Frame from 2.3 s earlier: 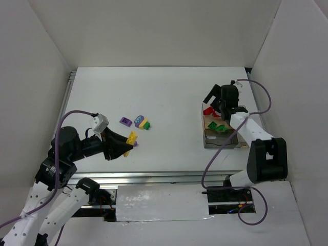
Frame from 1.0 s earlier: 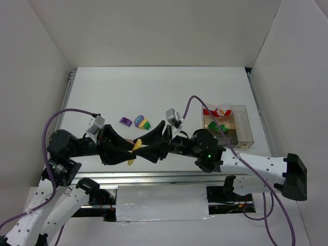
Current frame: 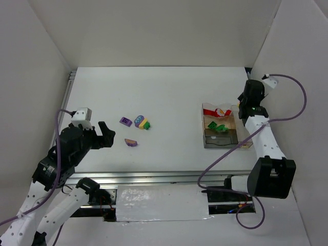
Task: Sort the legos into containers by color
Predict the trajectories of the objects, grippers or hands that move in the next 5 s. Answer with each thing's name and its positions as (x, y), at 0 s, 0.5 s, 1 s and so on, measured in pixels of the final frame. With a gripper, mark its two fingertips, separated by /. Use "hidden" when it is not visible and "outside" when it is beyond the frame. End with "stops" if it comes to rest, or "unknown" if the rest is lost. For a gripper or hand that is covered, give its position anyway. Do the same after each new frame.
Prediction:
long yellow lego plate: (240, 106) (241, 118) (237, 130) hidden (237, 130) stops
small green lego brick: (147, 126) (147, 126) (147, 126) (147, 126) (147, 126) (147, 126) hidden (151, 138) (153, 142) (154, 144) (178, 127)
curved yellow lego brick: (143, 124) (143, 124) (143, 124) (143, 124) (143, 124) (143, 124) (143, 124) (146, 133) (148, 139) (148, 140) (143, 134)
rounded purple lego with blue flower print: (139, 121) (139, 121) (139, 121) (139, 121) (139, 121) (139, 121) (139, 121) (141, 130) (142, 135) (142, 136) (137, 130)
robot's left gripper: (96, 132)/(114, 132) (97, 133)/(116, 133) (98, 133)/(117, 134) (93, 134)/(112, 132) (90, 135)/(110, 133) (93, 135)/(112, 133) (94, 135)/(113, 133) (109, 132)/(126, 130) (143, 138)/(152, 138) (144, 138)/(149, 138) (140, 130)/(145, 131)
robot's right gripper: (246, 95)/(252, 99) (246, 114)/(251, 117) (242, 113)/(253, 122) (185, 99)/(202, 102) (143, 126)/(154, 117) (142, 128)/(150, 121) (145, 128)/(149, 124) (149, 133)/(153, 128) (148, 147)/(152, 140) (148, 145)/(152, 138) (167, 139)/(172, 134)

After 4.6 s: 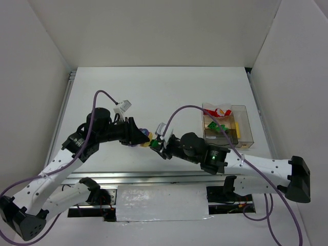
small green lego brick: (154, 144) (187, 121) hidden hidden (221, 126) (221, 126) (221, 126) (221, 126) (221, 126) (221, 126) hidden
curved yellow lego brick: (148, 140) (141, 132) (138, 135) (142, 140) (142, 147) (142, 148) (150, 142) (167, 129) hidden hidden (243, 129)
rounded purple lego with blue flower print: (142, 136) (135, 128) (133, 131) (137, 135) (136, 141) (135, 142) (135, 141) (134, 139) (131, 136) (132, 138) (138, 147)
robot's left gripper: (144, 138)/(148, 138) (137, 130)/(142, 131) (133, 132)/(139, 134) (138, 136)/(142, 139) (142, 143)/(143, 149) (142, 144)/(142, 150) (142, 145)/(142, 151) (135, 135)/(139, 140) (130, 138)/(136, 141) (131, 140)/(137, 142) (141, 149)/(143, 154)
robot's right gripper: (151, 146)/(154, 140) (186, 120)/(192, 118) (213, 117)/(220, 120) (195, 115)/(209, 119) (154, 148)/(154, 139) (143, 151)/(143, 145) (148, 153)/(148, 147) (197, 107)/(201, 108) (241, 119)/(245, 124) (239, 114)/(249, 127) (172, 122)/(181, 117)

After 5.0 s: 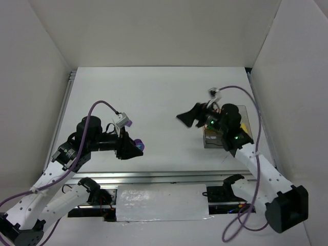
rounded purple lego with blue flower print: (138, 146) (137, 155) (136, 156) (138, 154) (172, 129) (214, 129) (212, 134) (211, 138) stops
robot's left gripper: (140, 148)/(143, 153) (142, 157)/(142, 163) (140, 158)/(140, 165) (140, 159)/(140, 166) (129, 140)/(142, 147) (112, 137)/(130, 137) (114, 139)/(131, 137) (117, 142)/(133, 140) (121, 142)/(137, 140) (124, 143)/(135, 141) (129, 142)/(140, 140)
robot's right gripper: (178, 115)/(187, 113) (144, 157)/(143, 143) (138, 156)/(137, 144) (136, 161)/(135, 153) (176, 125)/(181, 123) (215, 127)/(220, 130) (210, 126)/(224, 134) (206, 123)/(221, 130) (204, 125)/(219, 131) (203, 125)/(218, 131) (195, 127)/(208, 131)

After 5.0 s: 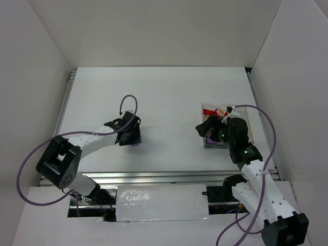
curved purple lego with orange face: (134, 142) (142, 136) (146, 129) (146, 128) (152, 127) (180, 122) hidden hidden hidden hidden hidden
robot's left gripper: (128, 143)/(139, 141) (138, 133)/(147, 128) (143, 134)/(149, 126) (142, 132)/(147, 123) (144, 132)/(149, 123) (123, 114)/(136, 104) (110, 121)/(125, 113) (109, 123)/(124, 115) (111, 124)/(127, 117) (115, 126)/(128, 117) (118, 127)/(128, 118)
robot's right gripper: (196, 127)/(210, 130) (169, 148)/(176, 145) (145, 130)/(159, 127) (141, 129)/(155, 126) (140, 126)/(147, 125) (188, 119)/(193, 121) (222, 133)/(226, 137) (216, 135)/(224, 143) (214, 129)/(225, 140) (205, 127)/(218, 133) (201, 129)/(214, 134)

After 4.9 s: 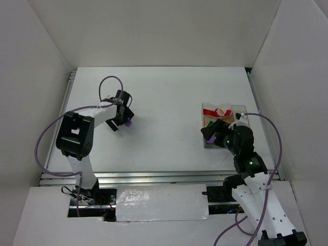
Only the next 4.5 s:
rectangular purple lego brick: (126, 121) (126, 127) (155, 128) (164, 126) (185, 126) hidden (218, 140) stops
robot's left gripper: (117, 128)/(128, 119) (123, 127)/(128, 124) (152, 125)/(158, 121) (164, 127)/(169, 124) (159, 129)/(174, 121) (132, 116)/(148, 108) (127, 121)/(145, 116) (117, 124)/(136, 119) (85, 127)/(106, 121) (54, 141)/(74, 133)
robot's right gripper: (202, 129)/(215, 134) (195, 132)/(206, 135) (167, 144)/(176, 142) (163, 129)/(171, 129) (172, 127)/(175, 127) (219, 135)/(220, 138) (218, 134)/(223, 145) (214, 122)/(225, 133) (235, 126)/(254, 128) (256, 158)/(275, 159)

